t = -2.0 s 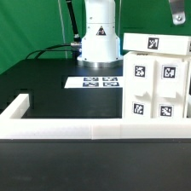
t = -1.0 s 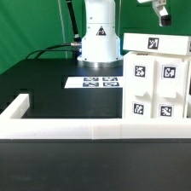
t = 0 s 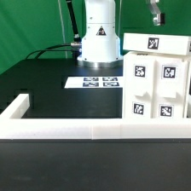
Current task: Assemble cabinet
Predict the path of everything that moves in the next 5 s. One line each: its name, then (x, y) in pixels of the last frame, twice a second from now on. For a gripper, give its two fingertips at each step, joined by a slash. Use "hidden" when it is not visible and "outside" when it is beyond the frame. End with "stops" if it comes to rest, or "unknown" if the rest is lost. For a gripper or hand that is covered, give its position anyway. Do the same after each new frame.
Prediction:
white cabinet top block: (159, 44) (159, 44) (159, 44) (159, 44) (160, 44) (160, 44) (163, 45) (164, 45) stops
white cabinet door with handle: (140, 90) (140, 90) (140, 90) (140, 90) (140, 90) (140, 90) (141, 90) (142, 90) (143, 90) stops
white cabinet door with handle: (169, 92) (169, 92) (169, 92) (169, 92) (169, 92) (169, 92) (170, 92) (171, 92) (172, 92) stops
gripper: (163, 24)/outside (164, 25)/outside (159, 32)/(177, 27) (155, 41)/(170, 36) (156, 42)/(168, 38) (152, 42)/(171, 38) (147, 42)/(176, 39) (148, 42)/(180, 40) (149, 42)/(178, 40) (152, 42)/(174, 40) (158, 41)/(166, 41)

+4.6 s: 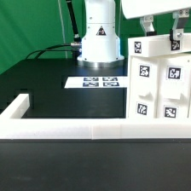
gripper: (153, 41)/(173, 40) (159, 41)/(164, 41) (165, 40)/(159, 43) (167, 40)/(158, 43) (169, 35)/(159, 38) (171, 27)/(164, 27) (164, 28)/(182, 25) (157, 31)/outside (150, 33)/outside (148, 32)/outside (152, 34)/(185, 29)

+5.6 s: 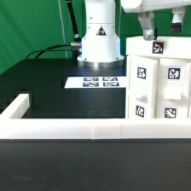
white cabinet top block: (161, 47) (162, 47) (162, 47) (161, 47) (161, 47) (160, 47) (161, 47) (163, 46) (165, 45) (168, 44) (171, 43)
white cabinet body: (160, 90) (160, 90) (159, 90) (158, 90) (158, 89) (157, 89) (158, 89) (160, 88) (162, 87) (165, 86) (169, 86)
white cabinet door with handle: (142, 92) (142, 92) (142, 92) (141, 92) (140, 92) (139, 92) (139, 91) (139, 89) (139, 87) (141, 85) (144, 83)
white cabinet door with handle: (172, 93) (173, 93) (172, 93) (171, 93) (171, 93) (170, 93) (169, 93) (168, 92) (167, 91) (165, 90) (163, 89)
gripper: (153, 39)/(174, 34) (149, 49)/(170, 43) (151, 49)/(167, 44) (145, 49)/(170, 45) (144, 48)/(175, 47) (148, 47)/(177, 47) (152, 47)/(176, 48) (163, 46)/(175, 48) (173, 45)/(172, 48) (178, 44)/(173, 48) (183, 42)/(174, 47)

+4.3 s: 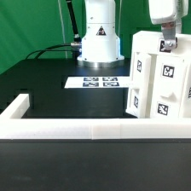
white cabinet top block: (167, 44) (170, 43) (173, 43) (172, 44) (171, 46) stops
white cabinet body: (163, 87) (168, 86) (172, 86) (171, 87) (169, 88) stops
white cabinet door with handle: (140, 85) (143, 84) (146, 82) (142, 83) (139, 83) stops
white cabinet door with handle: (166, 90) (164, 89) (162, 88) (159, 89) (157, 91) stops
gripper: (176, 44)/(172, 48) (182, 43)/(175, 48) (183, 42)/(175, 48) (186, 33)/(176, 39) (184, 31)/(180, 35) (175, 29)/outside (168, 32)/outside (167, 32)/outside (169, 34)/outside (171, 35)/outside (168, 41)/(182, 36)

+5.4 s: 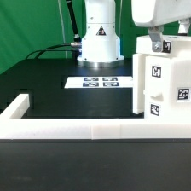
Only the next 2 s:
white cabinet top block: (171, 46) (167, 46) (170, 46) (173, 46) (176, 46)
white cabinet door with handle: (138, 84) (134, 84) (135, 83) (140, 81) (146, 80)
white cabinet door with handle: (156, 91) (151, 92) (149, 93) (149, 92) (150, 91)
gripper: (161, 50)/(180, 43) (160, 51)/(175, 46) (157, 50)/(180, 47) (160, 49)/(189, 48) (152, 48)/outside

